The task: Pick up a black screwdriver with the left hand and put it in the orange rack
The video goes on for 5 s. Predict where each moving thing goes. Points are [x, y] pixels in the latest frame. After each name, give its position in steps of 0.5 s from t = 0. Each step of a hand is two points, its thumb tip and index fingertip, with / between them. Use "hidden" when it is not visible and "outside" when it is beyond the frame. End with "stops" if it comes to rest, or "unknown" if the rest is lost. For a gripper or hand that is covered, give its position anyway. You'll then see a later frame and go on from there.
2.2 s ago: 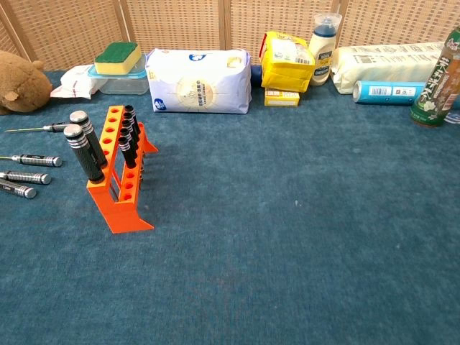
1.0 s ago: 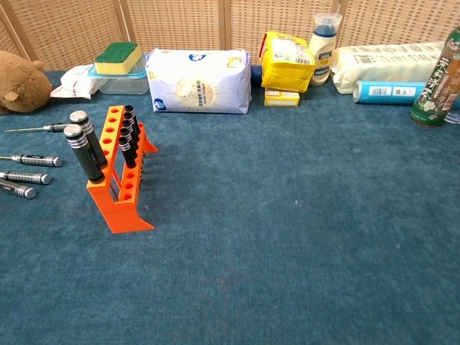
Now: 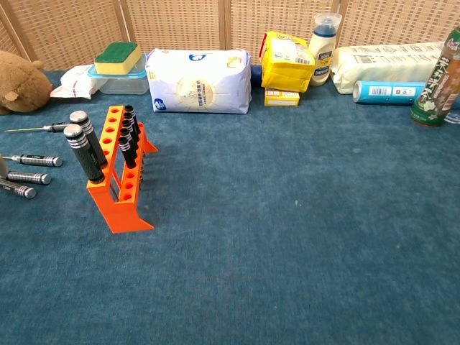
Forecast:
black screwdriver: [7, 187] [7, 187] [7, 187] [6, 187] [4, 189] [4, 189] [3, 189] [2, 192] [0, 199] stops
left robot hand: [0, 201]/[6, 177] [0, 196]/[35, 164] [0, 206]/[39, 177] [0, 212]/[36, 186] [0, 213]/[25, 188] [0, 208]/[23, 179] [0, 212]/[34, 185] [0, 216]/[29, 193] outside outside [0, 205]/[14, 185]

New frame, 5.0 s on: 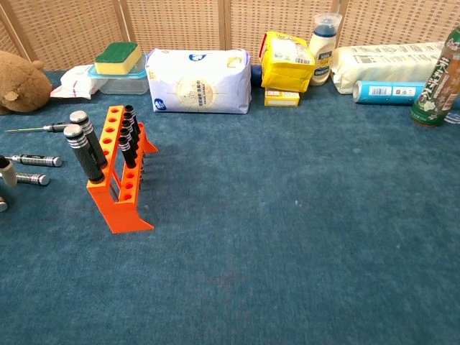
left robot hand: [0, 205]/[14, 185] [0, 207]/[10, 188] [0, 208]/[13, 189] [0, 208]/[12, 191] [0, 208]/[4, 193] [0, 208]/[8, 193] [0, 209]/[10, 196] [0, 211]/[6, 201] [0, 208]/[3, 200] [0, 201]/[0, 194] outside

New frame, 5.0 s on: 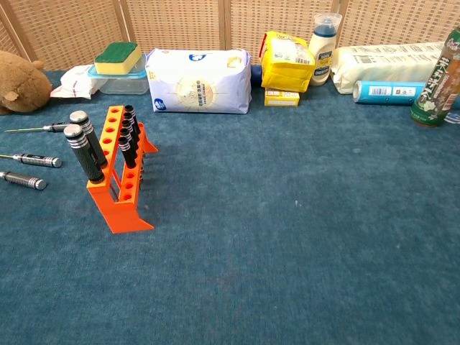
black screwdriver: hidden hidden [0, 130] [0, 103] [29, 80] [42, 76] [50, 85] [52, 93] [52, 98] [63, 107] [75, 111]
left robot hand: outside outside outside outside outside [0, 34]/[3, 19] [0, 50]/[19, 32] [5, 60]/[24, 45] [7, 65]/[26, 50] [24, 76]/[41, 63] [41, 81]/[59, 69]

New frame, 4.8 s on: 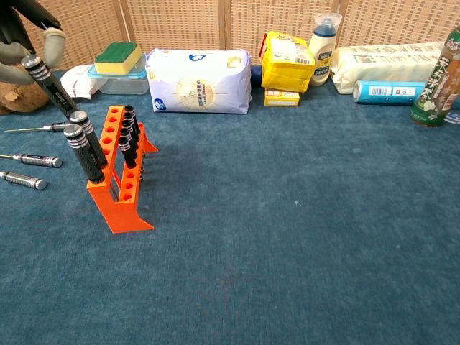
black screwdriver: [69, 109] [83, 114] [88, 124] [91, 131] [101, 134] stops
left robot hand: [33, 79]/[50, 68] [54, 84]/[71, 72] [61, 96]/[78, 86] [65, 105]/[82, 96] [68, 104]/[101, 96] [51, 100]/[94, 77] [35, 111]/[86, 83] [31, 123]/[85, 94] [33, 124]/[89, 94] [36, 109]/[91, 79] [58, 102]/[113, 66]

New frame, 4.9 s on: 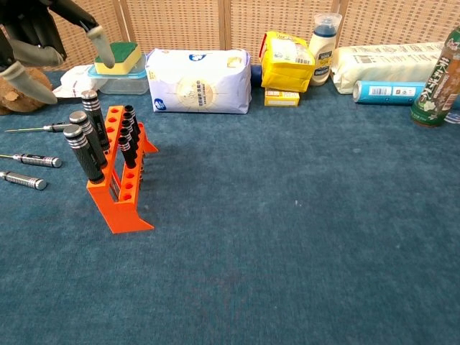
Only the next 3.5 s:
left robot hand: [56, 101]/[111, 66] [67, 103]/[120, 63] [112, 60]/[109, 78] [125, 79]/[115, 92] [116, 91]/[105, 102] [105, 80]/[95, 95] outside outside

